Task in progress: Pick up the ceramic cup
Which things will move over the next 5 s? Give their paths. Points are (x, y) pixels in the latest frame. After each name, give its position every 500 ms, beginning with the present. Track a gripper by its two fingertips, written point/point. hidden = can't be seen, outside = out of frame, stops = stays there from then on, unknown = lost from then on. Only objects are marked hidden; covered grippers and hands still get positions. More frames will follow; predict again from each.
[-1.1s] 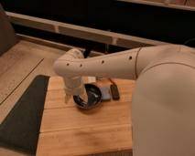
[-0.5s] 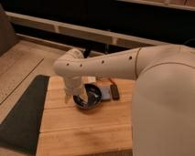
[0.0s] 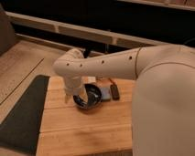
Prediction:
robot's right gripper: (68, 103)/(87, 101) (68, 103)/(87, 101) (68, 103)/(87, 100) (78, 86)/(95, 81) (83, 75)/(100, 68) (95, 70)/(112, 64) (94, 63)/(108, 56) (91, 65)/(103, 58) (91, 65)/(103, 59) (93, 68)/(105, 63) (90, 71)/(101, 66)

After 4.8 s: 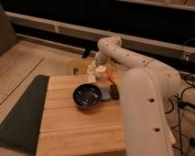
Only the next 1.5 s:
robot's right gripper: (91, 71)/(102, 66) (89, 71)/(100, 66) (91, 74)/(99, 71) (98, 70)/(99, 70)

